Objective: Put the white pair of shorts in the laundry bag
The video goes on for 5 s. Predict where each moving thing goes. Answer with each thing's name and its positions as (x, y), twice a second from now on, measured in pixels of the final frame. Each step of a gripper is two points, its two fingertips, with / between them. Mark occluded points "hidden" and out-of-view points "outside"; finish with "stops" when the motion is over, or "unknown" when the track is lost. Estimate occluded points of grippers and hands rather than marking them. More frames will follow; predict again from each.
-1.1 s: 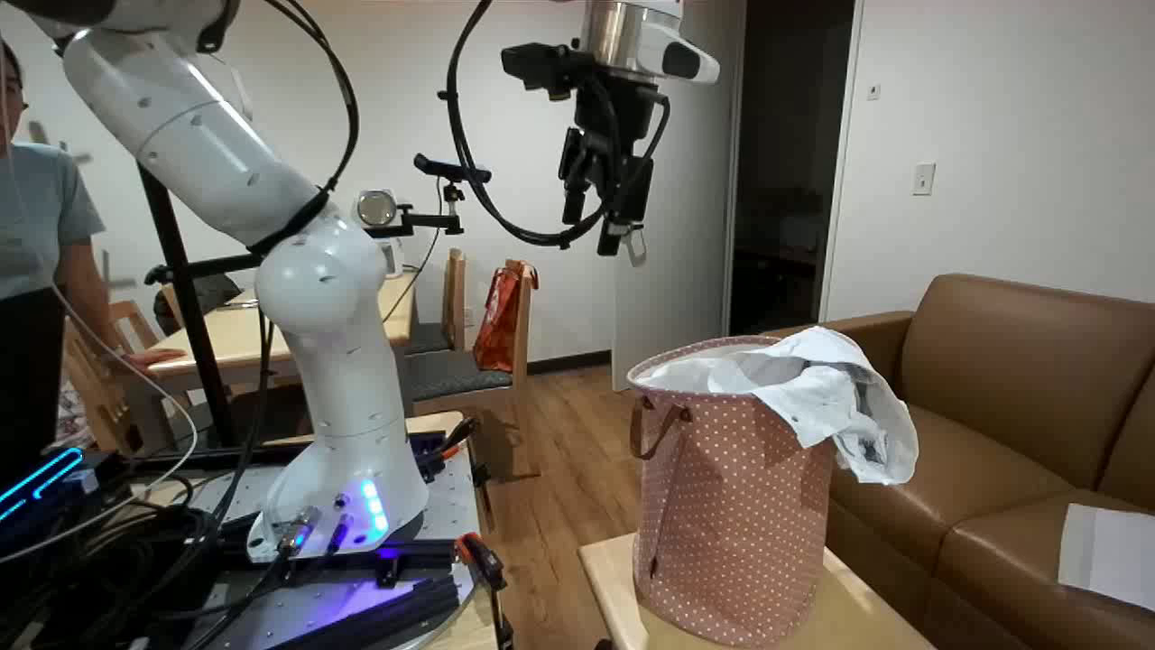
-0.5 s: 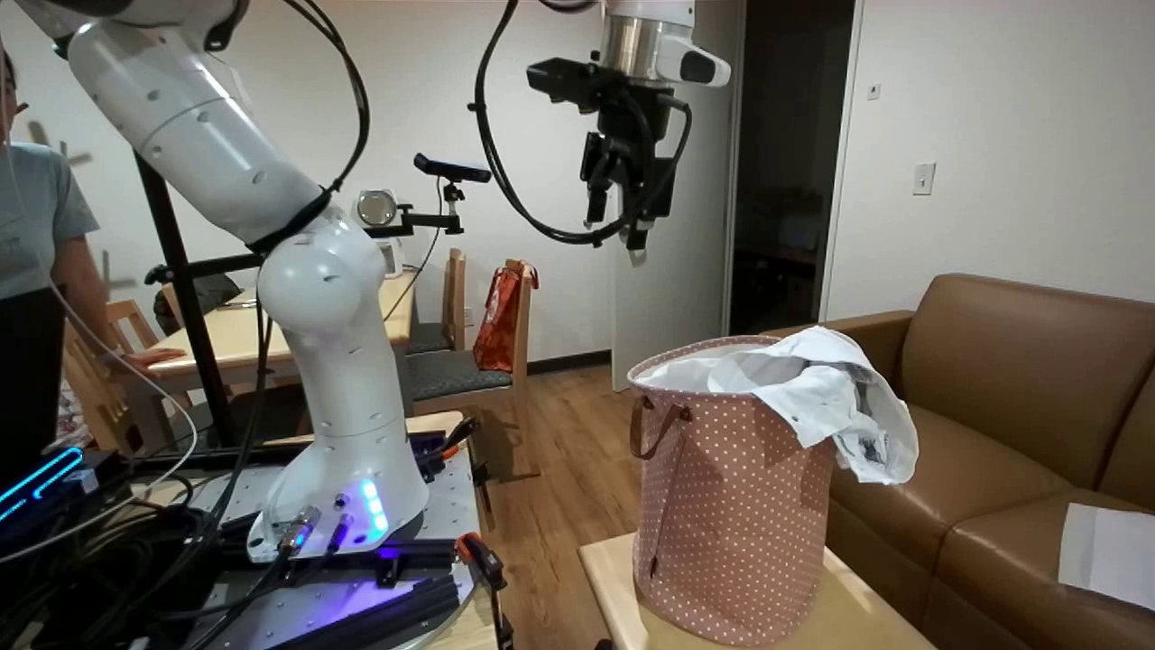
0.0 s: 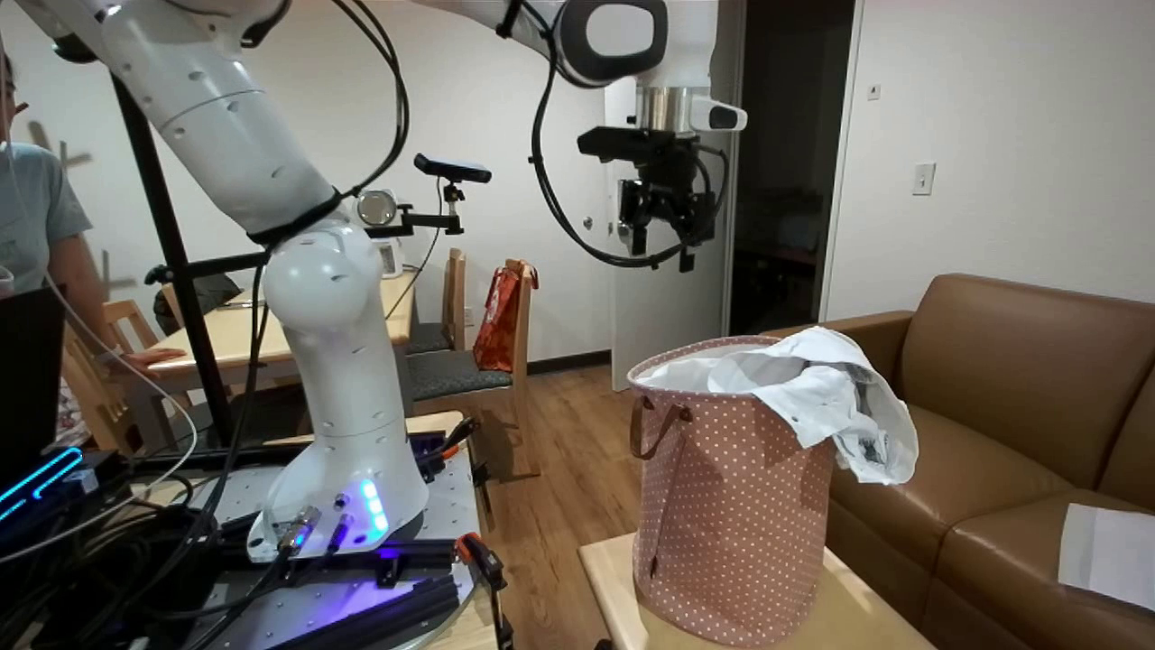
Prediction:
gripper: (684, 271)/(641, 256) (696, 295)/(652, 287) (713, 330)/(674, 323) (753, 349)/(715, 348) (712, 374)/(679, 368) (707, 376)/(672, 372) (736, 364)/(697, 367) (755, 377)/(724, 380) (742, 390)/(732, 390) (710, 408)/(708, 407) (727, 385)/(725, 385)

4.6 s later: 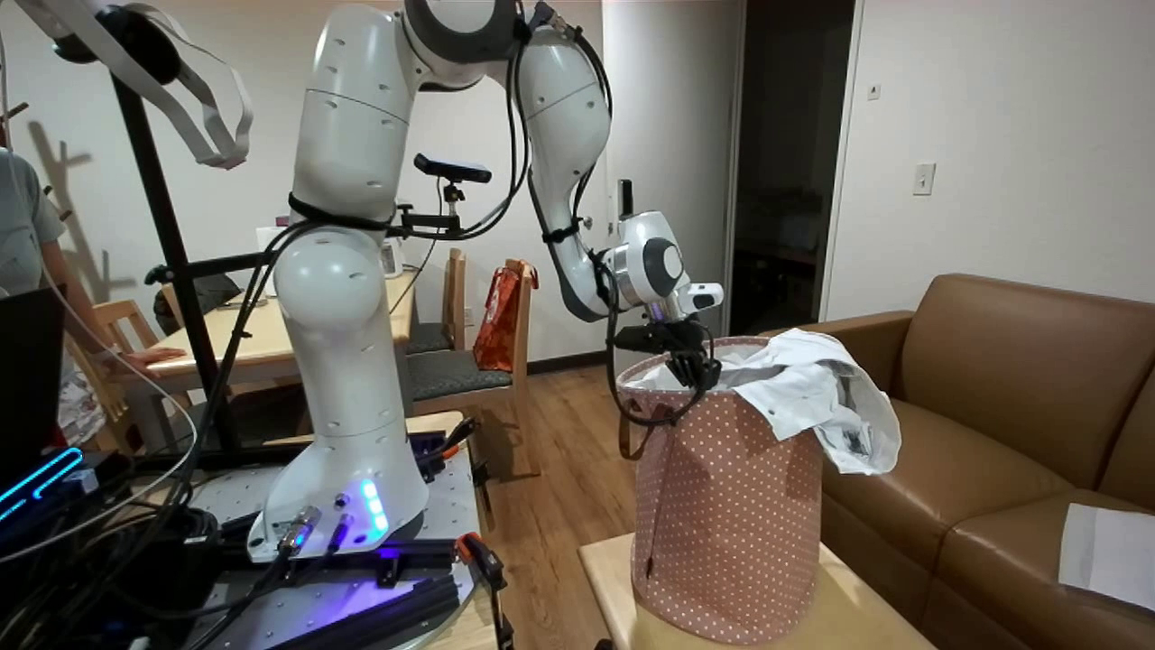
white shorts: (808, 390) (813, 387) (811, 370) (792, 318) (796, 285) (785, 225) (750, 193) (718, 231) (680, 270) (673, 322) (664, 376)
gripper: (708, 407)/(706, 407) (733, 376)/(731, 376) (739, 296)/(737, 295) (758, 195)/(755, 195) (771, 129)/(768, 129) (769, 67)/(766, 68) (749, 38)/(746, 39) (706, 84)/(703, 85) (682, 150)/(679, 150) (679, 213)/(672, 211) (702, 225)/(672, 217)

